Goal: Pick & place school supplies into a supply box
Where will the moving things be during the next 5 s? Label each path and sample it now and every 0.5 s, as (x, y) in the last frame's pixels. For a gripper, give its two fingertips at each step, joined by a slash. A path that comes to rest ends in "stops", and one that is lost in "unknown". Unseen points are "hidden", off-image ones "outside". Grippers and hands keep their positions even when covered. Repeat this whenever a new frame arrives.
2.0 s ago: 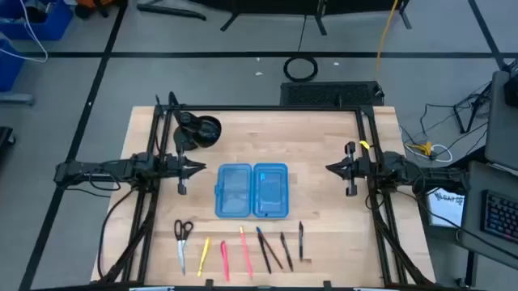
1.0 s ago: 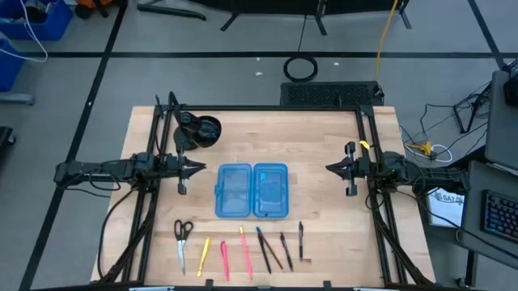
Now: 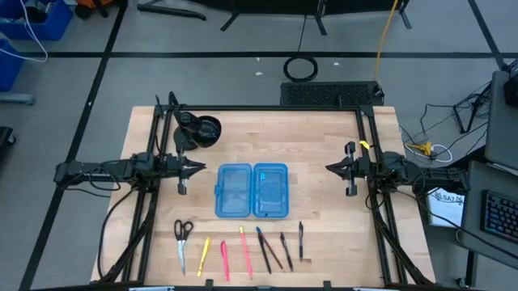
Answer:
robot's left gripper: (206, 165)/(206, 166) (206, 165)/(206, 166) (206, 165)/(206, 166) (206, 165)/(206, 166) (206, 165)/(206, 166) (206, 165)/(206, 166) (205, 163)/(206, 165) (206, 164)/(206, 165) (205, 166)/(205, 167) (202, 175)/(202, 177) (191, 207)/(192, 208)

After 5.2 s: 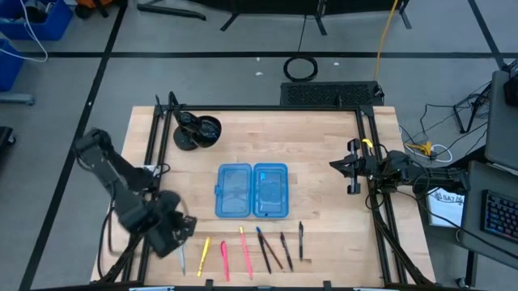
black-handled scissors: (182, 244) (182, 244) (182, 244) (182, 244) (182, 244) (182, 244) (182, 244) (182, 244) (184, 243) (189, 237) (191, 233)
robot's left gripper: (180, 219)/(182, 220) (185, 227)/(187, 227) (179, 224)/(187, 224) (177, 225)/(191, 226) (178, 226)/(188, 226) (181, 225)/(192, 225) (176, 225)/(187, 225) (176, 225)/(186, 225) (184, 224)/(189, 225) (196, 216)/(201, 217) (197, 218)/(200, 219)

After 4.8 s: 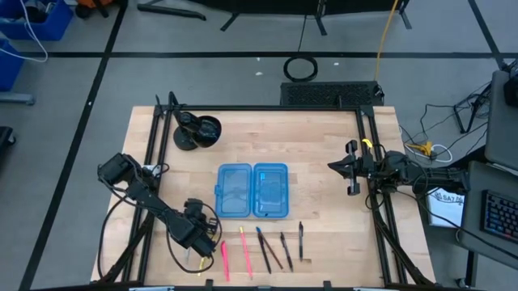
black-handled scissors: (191, 234) (191, 230) hidden (267, 194) stops
robot's left gripper: (197, 217)/(200, 218) (195, 216)/(198, 217) (227, 188)/(230, 189) (267, 172)/(270, 173) (266, 173)/(269, 173) (264, 168)/(267, 169) (264, 171)/(267, 171) (265, 173)/(269, 174) (262, 173)/(273, 175) (265, 158)/(276, 164) (247, 168)/(247, 169)
robot's right gripper: (329, 164)/(329, 164) (328, 164)/(328, 164) (328, 164)/(328, 164) (328, 164)/(328, 164) (328, 164)/(328, 164) (328, 165)/(328, 165) (327, 165)/(327, 165) (327, 166)/(327, 166) (327, 167)/(327, 167) (327, 169)/(327, 169) (330, 180)/(330, 180)

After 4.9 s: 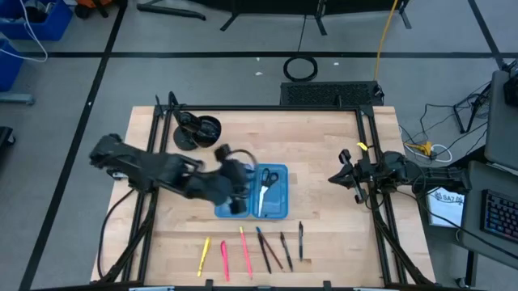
robot's left gripper: (255, 169)/(256, 174) (234, 172)/(234, 172) (219, 170)/(219, 171) (216, 165)/(216, 166) (212, 155)/(213, 156) stops
robot's right gripper: (330, 180)/(330, 180) (329, 181)/(329, 181) (329, 176)/(329, 176) (319, 159)/(319, 159) (293, 180)/(293, 180) (298, 241)/(298, 241) (296, 239)/(302, 237) (295, 244)/(304, 241) (297, 249)/(305, 247) (306, 248)/(308, 247) (302, 248)/(303, 248)

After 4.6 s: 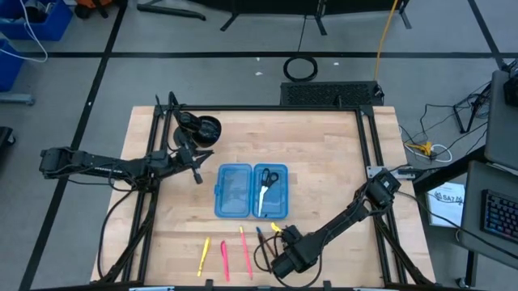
robot's left gripper: (213, 151)/(214, 152) (213, 151)/(214, 152) (213, 151)/(214, 152) (213, 151)/(214, 153) (213, 151)/(214, 153) (213, 151)/(214, 152) (213, 151)/(214, 153) (213, 152)/(214, 153) (216, 160)/(216, 161) (216, 175)/(216, 177) (214, 172)/(214, 172)
robot's right gripper: (307, 248)/(308, 247) (300, 247)/(301, 246) (287, 212)/(288, 212) (267, 192)/(268, 192) (270, 195)/(272, 195) (273, 193)/(274, 192) (268, 192)/(276, 190) (263, 188)/(268, 182) (281, 196)/(281, 195) (307, 173)/(307, 173) (323, 171)/(323, 171)

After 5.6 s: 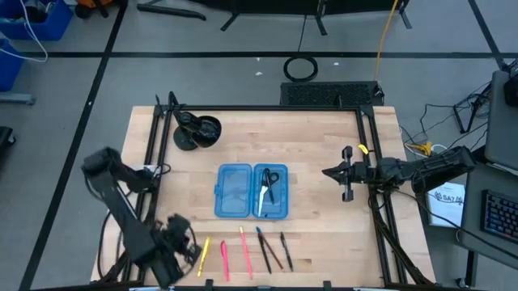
yellow pen: (204, 256) (204, 256) (204, 256) hidden hidden hidden (244, 215) (265, 188) (261, 187) (265, 188) (265, 188)
robot's left gripper: (188, 237)/(188, 238) (190, 246)/(200, 252) (196, 257)/(207, 264) (198, 260)/(205, 265) (200, 259)/(203, 260) (213, 247)/(214, 248) (244, 219)/(245, 220) (264, 192)/(265, 192) (260, 191)/(261, 191) (264, 193)/(265, 193) (263, 192)/(267, 193)

